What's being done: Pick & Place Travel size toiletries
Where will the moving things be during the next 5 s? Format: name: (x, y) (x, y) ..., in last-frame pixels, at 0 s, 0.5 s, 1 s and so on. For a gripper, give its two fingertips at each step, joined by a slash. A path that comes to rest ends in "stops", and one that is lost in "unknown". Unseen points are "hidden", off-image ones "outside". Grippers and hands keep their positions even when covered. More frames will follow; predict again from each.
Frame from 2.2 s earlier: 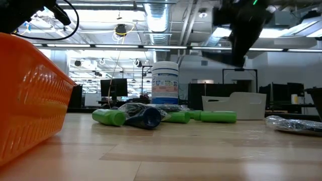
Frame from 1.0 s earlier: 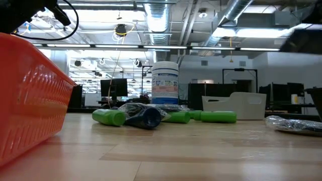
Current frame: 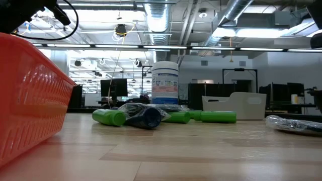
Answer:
robot's right gripper: outside outside outside outside outside outside outside outside (242, 41)/(242, 42) (156, 76)/(168, 83) (153, 78)/(171, 88)

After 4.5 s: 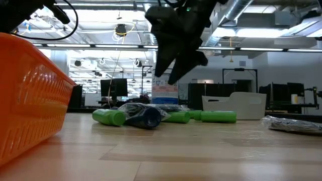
dark blue tube: (144, 119) (144, 119) (144, 119) (145, 119) (145, 119) (142, 120) (166, 98) (242, 112) (311, 132) stops
plastic-wrapped dark packet: (143, 112) (143, 112) (143, 112) (143, 110) (144, 110) (142, 111) (148, 109) (153, 114) (155, 120) stops
robot's right gripper: (156, 76)/(168, 83) (153, 78)/(171, 88) (146, 96)/(166, 102) (136, 114)/(158, 115) (135, 131)/(157, 130) (145, 132)/(156, 131) (176, 101)/(184, 100) (259, 40)/(263, 44) outside outside outside

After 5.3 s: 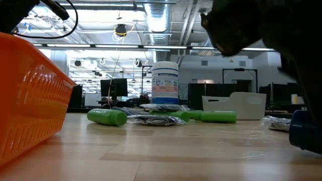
dark blue tube: (311, 132) (305, 128) (293, 75) (305, 30) hidden hidden hidden hidden hidden hidden hidden
robot's right gripper: outside outside (259, 82)/(257, 86) outside outside outside outside outside outside outside outside

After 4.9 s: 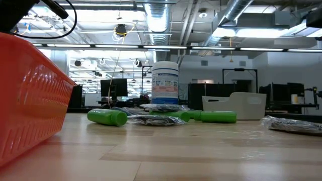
dark blue tube: (124, 113) (124, 113) (124, 113) (124, 113) (124, 113) (124, 113) (124, 113) (124, 113) (125, 112) (127, 98) hidden
plastic-wrapped dark packet: (165, 108) (165, 108) (165, 108) (165, 108) (165, 108) (165, 108) (165, 108) (165, 108) (165, 108) (165, 105) (172, 107)
robot's right gripper: outside outside outside outside/(302, 18) (153, 42)/(162, 48) (128, 86)/(139, 86) (120, 111)/(131, 107) (125, 118)/(135, 115) (127, 120)/(132, 119) (131, 103)/(133, 103) (164, 45)/(165, 46)

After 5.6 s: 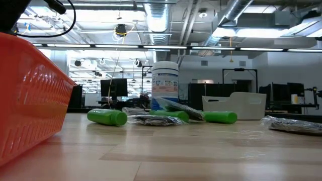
robot's right gripper: outside outside outside outside outside outside outside (311, 45)/(313, 51) (234, 78)/(247, 77) (214, 104)/(225, 101) (219, 131)/(226, 127)

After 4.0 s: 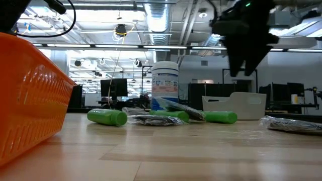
small green bottle: (217, 117) (217, 117) (217, 117) (218, 116) (217, 70) (223, 74) (224, 90) (223, 98) hidden hidden hidden
robot's left gripper: outside outside outside outside outside outside (84, 9)/(84, 9) (95, 53)/(95, 52) (95, 52)/(95, 52) (88, 46)/(88, 46) (89, 47)/(89, 47)
robot's right gripper: (234, 78)/(247, 77) (214, 104)/(225, 101) (219, 131)/(226, 127) (220, 125)/(223, 123) (214, 71)/(218, 71) (222, 80)/(227, 79) (225, 97)/(230, 96) (224, 102)/(231, 101) (222, 101)/(230, 100) (213, 65)/(221, 68) (180, 44)/(187, 52)

